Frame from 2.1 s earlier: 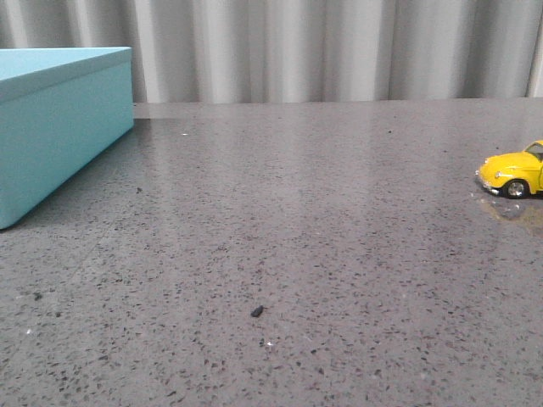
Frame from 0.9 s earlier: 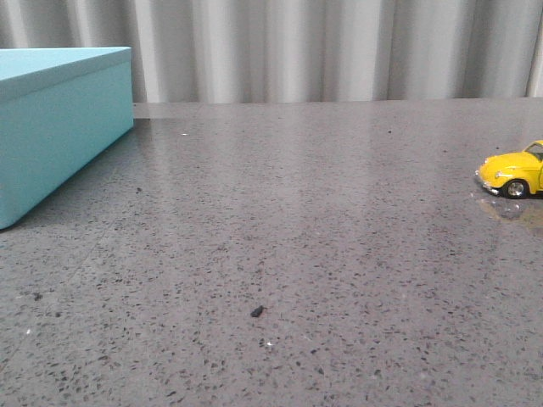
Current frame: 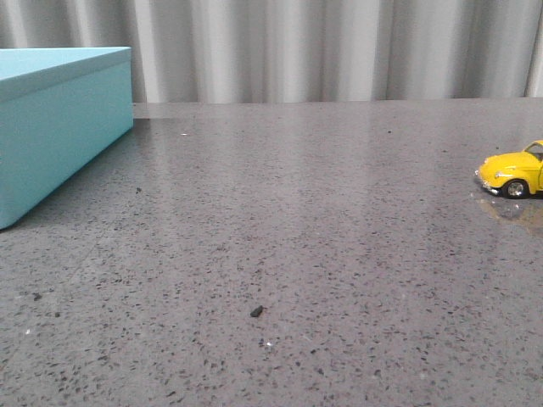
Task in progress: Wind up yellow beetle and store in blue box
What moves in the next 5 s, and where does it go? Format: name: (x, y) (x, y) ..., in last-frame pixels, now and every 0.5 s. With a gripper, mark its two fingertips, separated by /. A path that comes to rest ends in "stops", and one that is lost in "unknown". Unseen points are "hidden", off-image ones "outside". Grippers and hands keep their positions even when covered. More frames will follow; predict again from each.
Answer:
robot's right gripper: outside outside outside outside outside outside outside (541, 66)/(541, 66) (510, 114)/(510, 114) (507, 134)/(507, 134) (506, 143)/(506, 143)

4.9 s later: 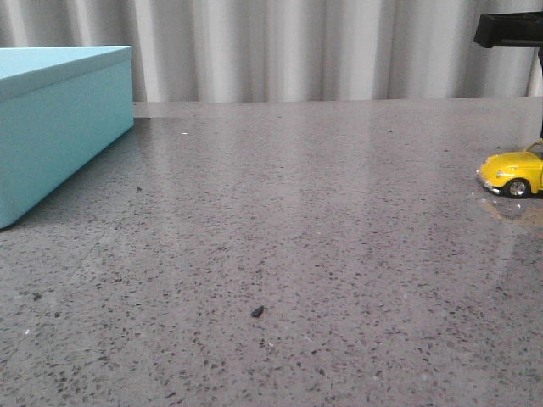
yellow toy beetle car: (521, 171) (524, 172) hidden hidden hidden (352, 167) (141, 165) (128, 165) stops
robot's right gripper: (506, 143)/(506, 143) (510, 145)/(510, 145) outside outside outside outside outside outside outside outside outside

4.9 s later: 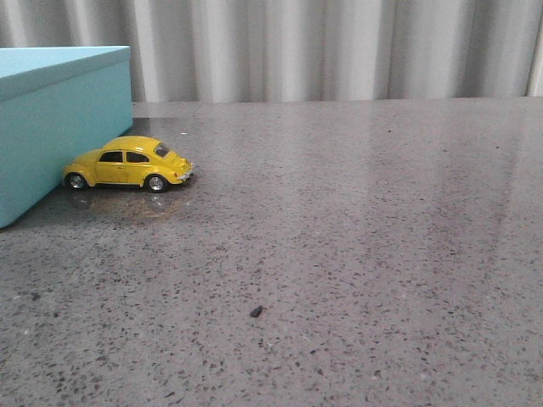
yellow toy beetle car: (128, 165) (128, 165) (128, 165) (128, 165) (128, 165) (128, 165) (128, 165) (127, 165) (130, 164) (134, 163) (165, 87)
robot's left gripper: outside outside/(166, 22) (136, 73)/(137, 101) (152, 69)/(148, 99) (163, 127)/(158, 156) (128, 127)/(124, 153) (140, 128)/(134, 154) (143, 138)/(138, 163) (144, 142)/(140, 159) (145, 138)/(142, 152) (171, 69)/(171, 79)

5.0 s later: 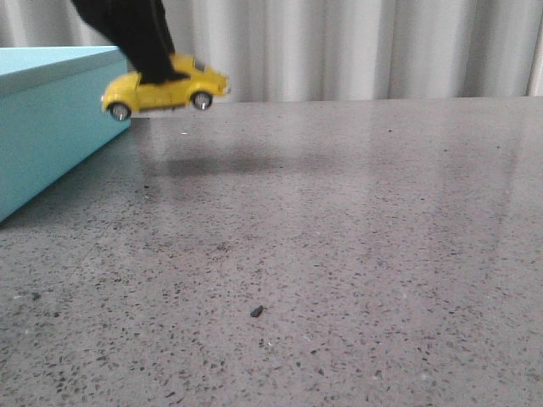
yellow toy beetle car: (165, 87) (110, 2) hidden hidden hidden hidden hidden hidden hidden hidden hidden
robot's left gripper: (171, 69)/(171, 79) outside outside (0, 37)/(11, 40) (19, 104)/(30, 106) (21, 104)/(42, 106) (6, 4)/(7, 4) outside outside outside outside

